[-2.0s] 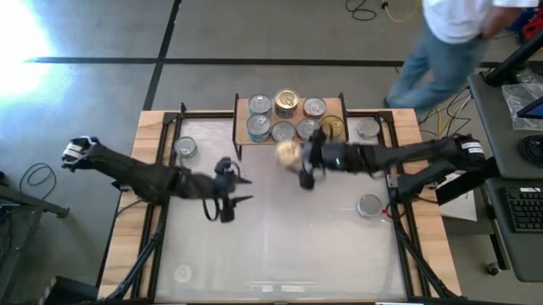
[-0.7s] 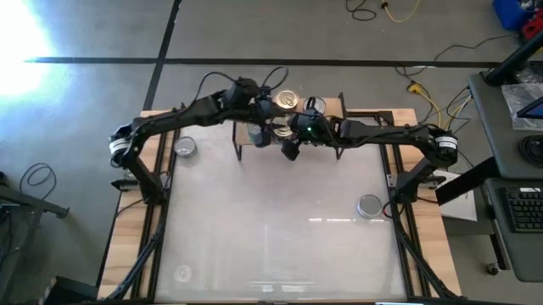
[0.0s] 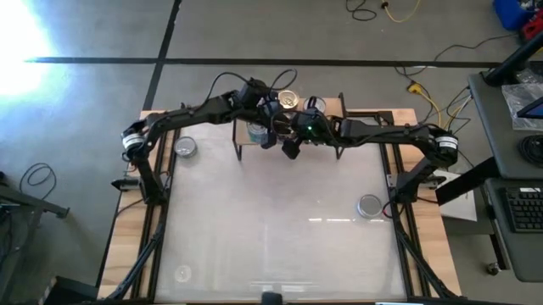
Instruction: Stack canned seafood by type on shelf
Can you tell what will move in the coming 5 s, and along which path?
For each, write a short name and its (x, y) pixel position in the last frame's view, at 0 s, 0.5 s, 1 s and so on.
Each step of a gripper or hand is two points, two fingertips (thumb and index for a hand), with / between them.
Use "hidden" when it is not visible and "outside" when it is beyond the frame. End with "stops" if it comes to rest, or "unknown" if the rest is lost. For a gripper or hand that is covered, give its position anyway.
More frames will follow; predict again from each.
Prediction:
robot's left gripper: (290, 123)/(290, 130) (288, 124)/(288, 131) (287, 122)/(287, 129) (289, 115)/(289, 122) (278, 123)/(277, 132) (255, 140)/(255, 150) (249, 144)/(248, 154) (243, 192)/(240, 201) (210, 168)/(213, 173) (190, 162)/(190, 162) (189, 166)/(189, 166)
robot's right gripper: (280, 138)/(291, 123) (282, 140)/(292, 123) (288, 140)/(297, 123) (313, 126)/(326, 110) (323, 108)/(330, 102) (317, 102)/(319, 101) (314, 98)/(317, 95) (310, 162)/(313, 156) (314, 208)/(318, 201) (308, 219)/(310, 214) (311, 230)/(312, 226)

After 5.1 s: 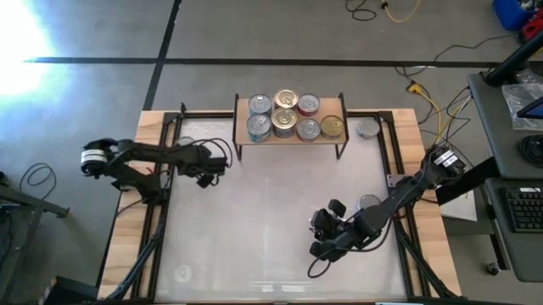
silver can: (186, 147) (186, 148) (186, 149) hidden hidden (249, 225) (251, 228) stops
robot's left gripper: (189, 164)/(189, 164) (181, 151)/(181, 151) (179, 143)/(179, 143) (187, 155)/(187, 155) (205, 179)/(205, 179) (246, 221)/(246, 221) (246, 236)/(246, 236) (226, 247)/(226, 247) (237, 238)/(237, 238) (247, 211)/(247, 211) (236, 232)/(236, 232)
robot's right gripper: (311, 229)/(312, 226) (312, 232)/(314, 228) (313, 234)/(314, 229) (316, 237)/(317, 234) (318, 237)/(319, 232) (310, 235)/(311, 229) (298, 235)/(302, 221) (288, 215)/(293, 200) (270, 218)/(277, 203) (263, 237)/(268, 222) (271, 222)/(276, 206)

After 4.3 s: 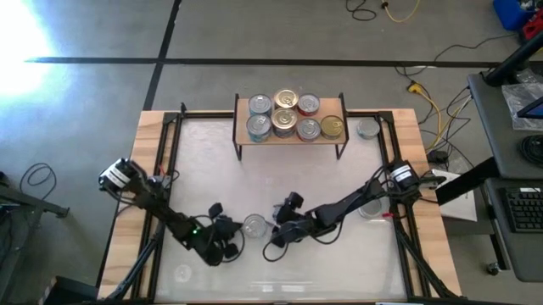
robot's left gripper: (243, 224)/(243, 224) (241, 215)/(241, 215) (240, 242)/(240, 242) (247, 232)/(247, 232) (239, 231)/(239, 231) (239, 236)/(239, 236) (249, 212)/(249, 212) (245, 221)/(245, 221) (238, 215)/(238, 215) (246, 222)/(246, 222) (237, 221)/(237, 221)
robot's right gripper: (266, 223)/(273, 208) (269, 237)/(273, 220) (268, 212)/(275, 197) (268, 230)/(273, 214) (271, 237)/(275, 219) (267, 238)/(273, 218) (265, 238)/(272, 218) (265, 228)/(271, 208) (268, 232)/(273, 212) (260, 239)/(265, 219) (272, 239)/(274, 218)

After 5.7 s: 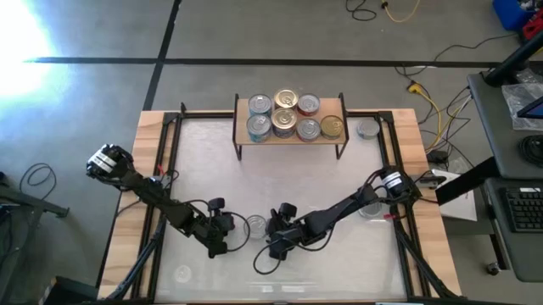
silver can: (255, 226) (255, 226) (255, 226) (256, 226) (256, 226) (257, 226) (257, 226) (262, 216) (285, 174) (326, 107) (334, 94)
robot's left gripper: (234, 226)/(234, 226) (234, 226)/(234, 226) (240, 226)/(240, 226) (249, 226)/(249, 226) (250, 226)/(250, 226) (251, 226)/(251, 226) (252, 227)/(252, 227) (248, 221)/(248, 221) (233, 207)/(233, 207) (236, 192)/(236, 192) (237, 182)/(237, 182)
robot's right gripper: (267, 240)/(272, 220) (268, 239)/(273, 220) (266, 240)/(272, 220) (257, 235)/(263, 216) (257, 234)/(263, 215) (256, 235)/(263, 214) (255, 233)/(263, 213) (257, 229)/(264, 210) (285, 176)/(293, 155) (326, 111)/(340, 94) (330, 104)/(341, 90)

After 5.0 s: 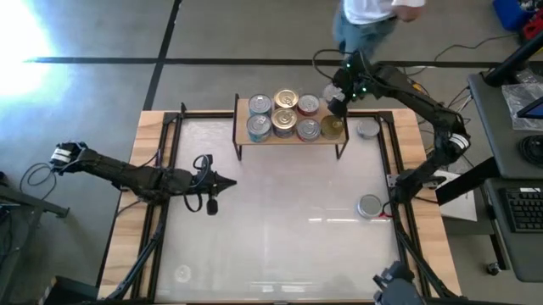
silver can: (334, 94) (331, 100) (329, 101) (328, 102) stops
hand on the left: outside (281, 15)/(278, 20) (244, 26)/(242, 32) (211, 32)/(207, 39) outside outside outside outside outside outside outside
robot's left gripper: (237, 182)/(237, 182) (238, 178)/(238, 178) (237, 177)/(237, 177) (239, 180)/(239, 180) (271, 144)/(271, 144) (308, 111)/(308, 111) (325, 108)/(325, 108) (324, 107)/(324, 107) (327, 106)/(327, 106) (324, 104)/(324, 104) (275, 141)/(275, 141)
robot's right gripper: (330, 104)/(341, 90) (329, 110)/(338, 95) (327, 111)/(336, 96) (325, 113)/(335, 98) (325, 114)/(334, 98) (324, 113)/(333, 97) (325, 113)/(333, 97) (323, 113)/(332, 97) (330, 110)/(339, 92) (329, 105)/(339, 88) (331, 123)/(336, 108)

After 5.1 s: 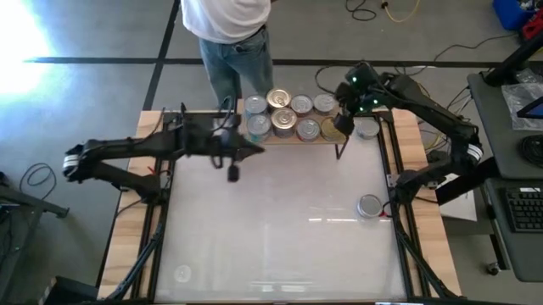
silver can: (369, 206) (369, 206) (367, 203) (366, 199) (365, 197) hidden (306, 213) (300, 215) (296, 215) stops
hand on the left: outside outside outside outside outside outside outside (243, 2)/(250, 5) (268, 3)/(275, 7) outside outside
robot's left gripper: (266, 149)/(266, 149) (236, 183)/(236, 183) (229, 211)/(229, 211) (228, 216)/(228, 216) (231, 214)/(231, 214) (237, 216)/(237, 216) (237, 216)/(237, 216) (237, 216)/(237, 216) (235, 215)/(235, 215) stops
robot's right gripper: (330, 122)/(337, 108) (347, 181)/(353, 170) (368, 204)/(378, 196) (372, 211)/(376, 210) (328, 208)/(328, 207) (367, 202)/(368, 202) (326, 218)/(326, 218) (323, 214)/(323, 214) (305, 222)/(305, 221) (313, 193)/(314, 193) (327, 151)/(327, 151)

